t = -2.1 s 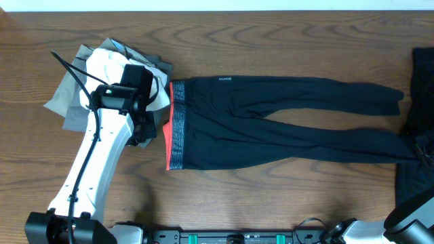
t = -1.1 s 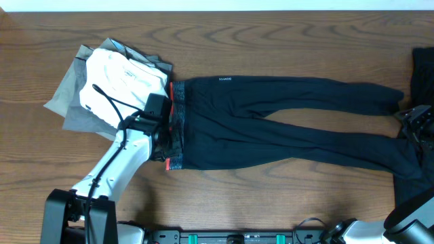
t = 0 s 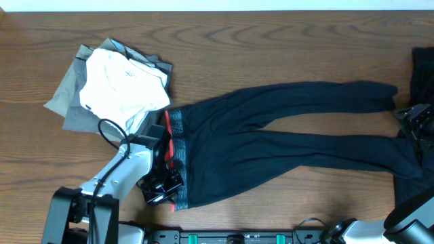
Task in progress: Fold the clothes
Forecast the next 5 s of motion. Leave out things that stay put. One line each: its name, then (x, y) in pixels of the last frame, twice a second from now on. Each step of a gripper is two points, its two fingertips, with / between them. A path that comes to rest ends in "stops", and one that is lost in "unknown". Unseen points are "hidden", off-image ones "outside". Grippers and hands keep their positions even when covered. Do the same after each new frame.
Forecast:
dark leggings with red-trimmed waistband: (269, 141) (269, 141) (269, 141) (269, 141) (273, 143) (273, 142) (272, 139) (267, 130) stops
robot's left gripper: (175, 201)/(176, 201) (172, 131)/(180, 130) (177, 122)/(184, 121) (179, 115)/(187, 114) (180, 108)/(189, 108) (182, 108)/(193, 108) (187, 92)/(188, 92) (168, 83)/(169, 83) (162, 84)/(166, 84) (162, 88)/(166, 87) (161, 95)/(164, 94)
robot's right gripper: (397, 112)/(403, 124) (374, 88)/(387, 101) (387, 93)/(392, 99) (385, 107)/(385, 107) (411, 121)/(415, 127) (403, 84)/(412, 96) (384, 88)/(394, 99) (374, 92)/(385, 102) (374, 93)/(385, 102) (382, 112)/(384, 114) (380, 80)/(380, 80)

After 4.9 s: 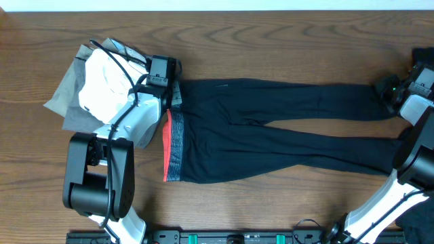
dark leggings with red-trimmed waistband: (268, 129) (268, 129) (268, 129) (268, 129) (268, 129) (268, 129) (271, 133) (271, 134) (268, 135) (268, 126) (268, 117)
robot's left gripper: (161, 93)/(165, 93) (150, 94)/(167, 91) (137, 121)/(158, 117) (154, 177)/(173, 170) (170, 180)/(178, 176) (172, 176)/(173, 175) (164, 175)/(165, 175) (164, 175)/(164, 175) (159, 174)/(160, 173) (152, 157)/(152, 156) (153, 134)/(154, 134)
robot's right gripper: (381, 85)/(381, 85) (397, 78)/(402, 88) (405, 99)/(412, 116) (389, 115)/(399, 135) (384, 117)/(395, 137) (379, 136)/(392, 156) (372, 168)/(384, 187) (380, 177)/(382, 180) (395, 168)/(395, 168) (410, 141)/(410, 141) (388, 112)/(388, 112)

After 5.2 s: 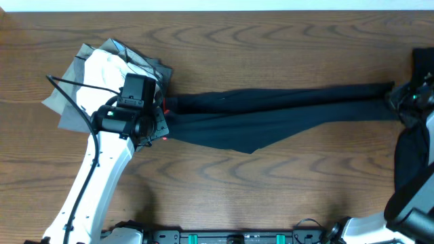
robot's left gripper: (153, 127)/(153, 127) (154, 116)/(155, 116) (150, 122)/(150, 122) (145, 131)/(146, 131) (149, 125)/(150, 125) (158, 102)/(161, 102) (157, 97)/(162, 97) stops
robot's right gripper: (389, 98)/(389, 98) (378, 91)/(378, 91) (384, 95)/(384, 95) (396, 104)/(396, 104) (394, 105)/(394, 105) (374, 80)/(378, 84) (363, 93)/(371, 101) (375, 98)/(386, 104) (373, 107)/(385, 112) (372, 105)/(379, 108) (384, 93)/(384, 93)

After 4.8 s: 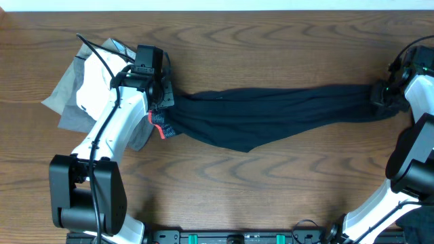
robot's left gripper: (157, 99)/(161, 98) (158, 94)/(161, 94) (156, 94)/(163, 93) (155, 94)/(164, 93) (152, 98)/(156, 98) (163, 113)/(163, 112) (171, 114)/(174, 113) stops
robot's right gripper: (381, 100)/(381, 100) (389, 82)/(389, 82) (391, 82)/(399, 84) (392, 82)/(399, 85) (394, 95)/(394, 95) (398, 85)/(398, 85) (366, 87)/(366, 87) (289, 99)/(289, 100) (275, 110)/(275, 110) (272, 83)/(274, 83) (265, 113)/(273, 114)

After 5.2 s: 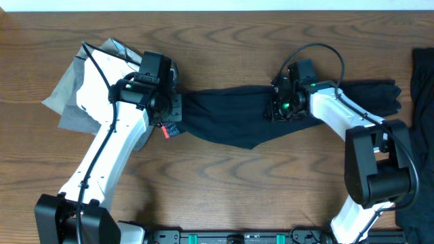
robot's left gripper: (169, 112)/(174, 112) (169, 112)/(174, 112) (169, 112)/(174, 112) (169, 111)/(174, 111) (180, 112)/(185, 112) (215, 127)/(219, 128) (219, 125)/(223, 126) (219, 134)/(221, 135) stops
robot's right gripper: (264, 115)/(268, 116) (261, 102)/(262, 102) (264, 98)/(265, 98) (267, 114)/(267, 114) (265, 99)/(266, 99) (272, 82)/(273, 82) (261, 105)/(262, 105) (255, 115)/(255, 115) (254, 93)/(255, 93) (270, 87)/(271, 87) (258, 109)/(258, 109)

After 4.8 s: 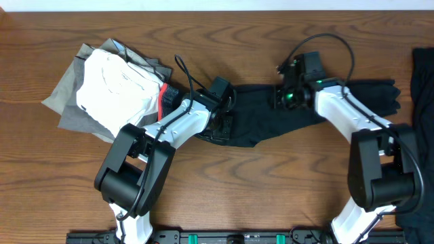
robot's left gripper: (222, 135)/(223, 136) (222, 135)/(223, 136) (222, 136)/(223, 136) (237, 127)/(238, 127) (252, 139)/(253, 139) (252, 142)/(253, 143) stops
robot's right gripper: (267, 102)/(267, 102) (255, 109)/(255, 109) (256, 110)/(256, 110) (258, 115)/(259, 115) (259, 112)/(259, 112) (262, 96)/(263, 97) (267, 85)/(268, 85) (277, 106)/(277, 106) (262, 103)/(263, 103) (269, 85)/(270, 85) (296, 88)/(296, 89)

